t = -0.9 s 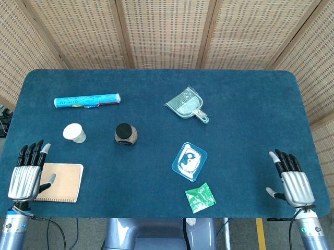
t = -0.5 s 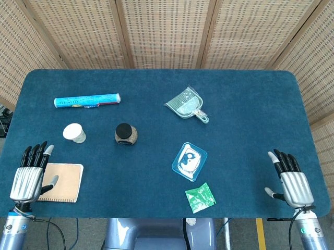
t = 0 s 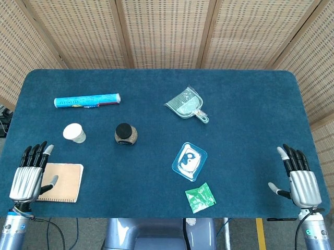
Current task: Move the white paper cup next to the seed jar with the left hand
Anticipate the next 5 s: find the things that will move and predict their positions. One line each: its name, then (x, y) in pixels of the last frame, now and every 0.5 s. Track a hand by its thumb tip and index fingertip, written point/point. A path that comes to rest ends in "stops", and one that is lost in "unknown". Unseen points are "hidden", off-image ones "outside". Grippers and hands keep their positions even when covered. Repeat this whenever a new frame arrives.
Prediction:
white paper cup: (74, 133) (74, 133) (74, 133) (74, 133) (74, 133) (74, 134) (75, 134) (92, 133) (99, 134) stops
left robot hand: (57, 176)/(53, 145) (58, 165)/(54, 133) (60, 152)/(58, 120) (68, 143)/(68, 114) (75, 144)/(77, 118) (74, 144)/(75, 123) (74, 142)/(76, 125) (91, 143)/(94, 124) (97, 143)/(100, 124) (100, 143)/(104, 117) (97, 142)/(98, 110)

